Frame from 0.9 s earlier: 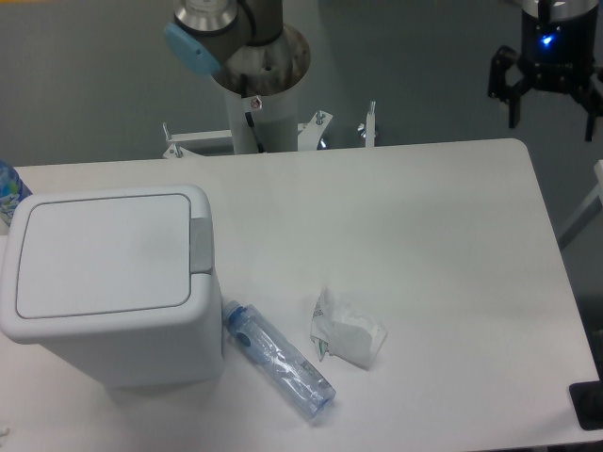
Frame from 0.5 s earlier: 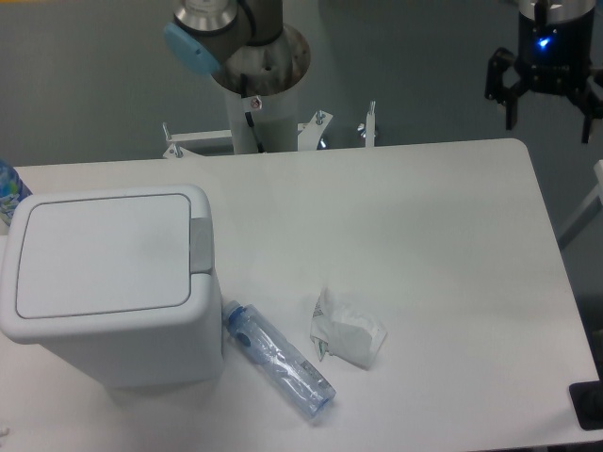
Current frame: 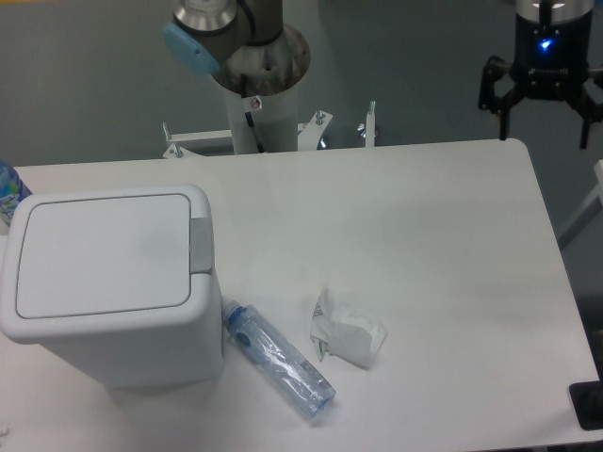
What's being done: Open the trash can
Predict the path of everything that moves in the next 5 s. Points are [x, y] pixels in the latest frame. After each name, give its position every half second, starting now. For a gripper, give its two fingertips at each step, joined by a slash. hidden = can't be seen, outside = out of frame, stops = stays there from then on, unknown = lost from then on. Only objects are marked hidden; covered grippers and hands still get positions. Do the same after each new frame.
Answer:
white trash can lid: [104, 255] [104, 255] [104, 255] [104, 255] [104, 255] [104, 255] [104, 255] [104, 255] [75, 246] [20, 225] [16, 232]
gripper: [585, 142]/[509, 137] [553, 162]/[474, 166] [482, 191]/[408, 200] [358, 233]/[287, 240] [309, 239]/[242, 248] [288, 245]/[221, 252] [279, 246]/[213, 253] [279, 247]/[213, 254] [279, 246]/[213, 254] [279, 247]/[213, 254] [358, 247]/[283, 259]

